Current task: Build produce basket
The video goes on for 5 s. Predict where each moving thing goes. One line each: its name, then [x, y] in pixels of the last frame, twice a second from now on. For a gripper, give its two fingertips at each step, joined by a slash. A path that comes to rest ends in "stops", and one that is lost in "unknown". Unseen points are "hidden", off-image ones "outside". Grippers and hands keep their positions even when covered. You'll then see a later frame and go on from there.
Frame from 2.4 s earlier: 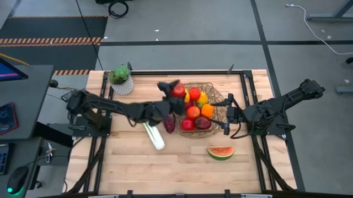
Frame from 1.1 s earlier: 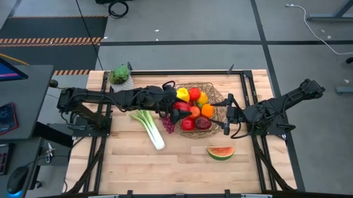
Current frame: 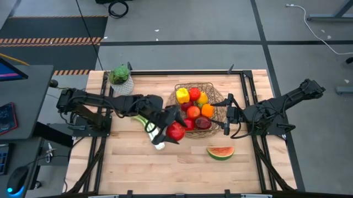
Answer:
red pomegranate: [175, 131] [179, 131] [182, 126] [186, 117] [189, 112] [189, 113] [185, 117] stops
robot's left gripper: [187, 128]/[179, 143] [189, 132]/[180, 147] [193, 117]/[189, 131] [195, 106]/[193, 121] [195, 105]/[195, 120] [194, 104]/[195, 119] [188, 99]/[187, 115] [167, 105]/[168, 120] [166, 114]/[167, 129] [168, 119]/[170, 134] [167, 119]/[169, 134]
robot's right gripper: [208, 119]/[210, 105] [208, 119]/[210, 105] [208, 119]/[210, 105] [208, 119]/[210, 105] [208, 119]/[210, 105] [208, 119]/[210, 105] [209, 119]/[210, 106] [208, 120]/[210, 106] [208, 121]/[209, 107] [209, 131]/[208, 117] [208, 154]/[206, 140]

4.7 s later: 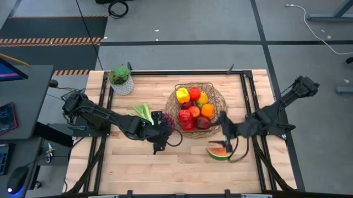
robot's left gripper: [168, 121]/[169, 137] [168, 116]/[171, 131] [176, 112]/[178, 128] [175, 111]/[178, 126] [175, 111]/[177, 126] [171, 109]/[173, 125] [170, 110]/[172, 125] [170, 110]/[172, 125] [170, 110]/[172, 125] [170, 110]/[172, 125] [166, 108]/[169, 124]
robot's right gripper: [208, 141]/[207, 127] [211, 161]/[209, 148] [222, 160]/[222, 148] [223, 160]/[223, 149] [225, 159]/[225, 149] [221, 164]/[220, 153] [217, 161]/[217, 150] [222, 164]/[222, 150] [223, 161]/[223, 149] [223, 164]/[222, 152] [217, 161]/[216, 148]

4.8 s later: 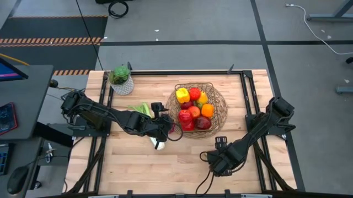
watermelon slice: hidden [207, 130] [202, 107] [200, 97] stops
robot's left gripper: [169, 110]/[171, 125] [165, 107]/[169, 123] [160, 104]/[165, 119] [153, 102]/[158, 117] [153, 107]/[158, 123] [153, 107]/[158, 123] [153, 108]/[157, 123] [153, 107]/[158, 122] [156, 110]/[161, 125] [152, 117]/[155, 131] [151, 125]/[149, 139]
robot's right gripper: [220, 162]/[218, 151] [213, 147]/[212, 134] [206, 114]/[207, 102] [203, 102]/[202, 91] [203, 100]/[204, 89] [202, 100]/[204, 86] [201, 109]/[203, 94] [196, 133]/[195, 116] [203, 143]/[202, 127] [208, 141]/[208, 126] [210, 145]/[210, 130]

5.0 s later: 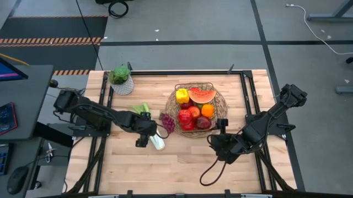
celery bunch: [149, 126] [149, 126] [149, 126] [149, 125] [152, 124] [166, 124] [179, 122] [180, 119] [181, 117] stops
robot's left gripper: [151, 125]/[149, 139] [150, 125]/[146, 136] [149, 124]/[146, 131] [147, 126]/[146, 129] [147, 123]/[146, 126] [163, 126]/[163, 128] [177, 117]/[178, 120] [179, 115]/[179, 118] [179, 115]/[179, 118] [179, 115]/[179, 118] [179, 112]/[180, 120]
robot's right gripper: [210, 145]/[210, 130] [210, 146]/[210, 131] [209, 146]/[210, 130] [209, 146]/[210, 130] [212, 144]/[212, 128] [215, 135]/[217, 119] [206, 137]/[209, 120] [197, 130]/[201, 110] [191, 132]/[190, 111] [190, 127]/[189, 110] [189, 125]/[189, 112]

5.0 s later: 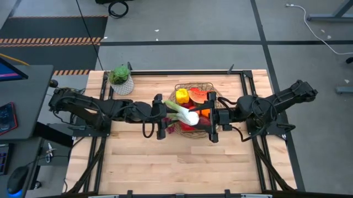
celery bunch: [182, 115] [186, 118] [189, 120] [193, 126] [197, 132] [201, 137] [199, 134] [194, 128] [188, 126] [183, 132] [180, 134]
robot's left gripper: [179, 112]/[180, 120] [168, 104]/[169, 117] [170, 112]/[170, 124] [172, 119]/[171, 131] [173, 119]/[171, 132] [172, 119]/[170, 132] [169, 120]/[168, 132] [170, 119]/[170, 131] [177, 116]/[177, 129] [179, 118]/[176, 129] [178, 117]/[175, 126]
robot's right gripper: [189, 125]/[189, 112] [192, 133]/[191, 121] [201, 120]/[199, 107] [200, 93]/[201, 88] [200, 97]/[200, 91] [213, 137]/[207, 125] [213, 145]/[209, 132] [205, 151]/[204, 144] [195, 154]/[192, 151] [190, 159]/[187, 158] [188, 161]/[185, 159]

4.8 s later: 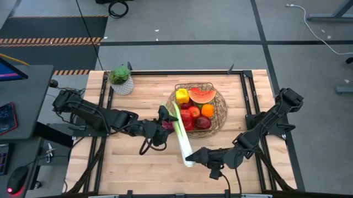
celery bunch: [180, 134] [181, 134] [181, 133] [183, 133] [183, 117] [177, 105] [176, 105] [178, 109] [185, 118] [189, 115] [192, 112]
robot's left gripper: [179, 118]/[175, 129] [177, 117]/[176, 123] [177, 118]/[177, 121] [178, 118]/[177, 121] [175, 104]/[175, 106] [174, 97]/[172, 98] [174, 98]/[172, 98] [176, 100]/[175, 101] [181, 102]/[181, 105] [185, 94]/[184, 96] [186, 94]/[185, 96]
robot's right gripper: [188, 161]/[186, 159] [188, 161]/[185, 159] [188, 160]/[185, 157] [187, 159]/[183, 152] [196, 160]/[194, 143] [205, 148]/[205, 129] [210, 144]/[211, 126] [210, 145]/[211, 127] [211, 144]/[212, 127] [211, 141]/[213, 124] [211, 140]/[213, 123]

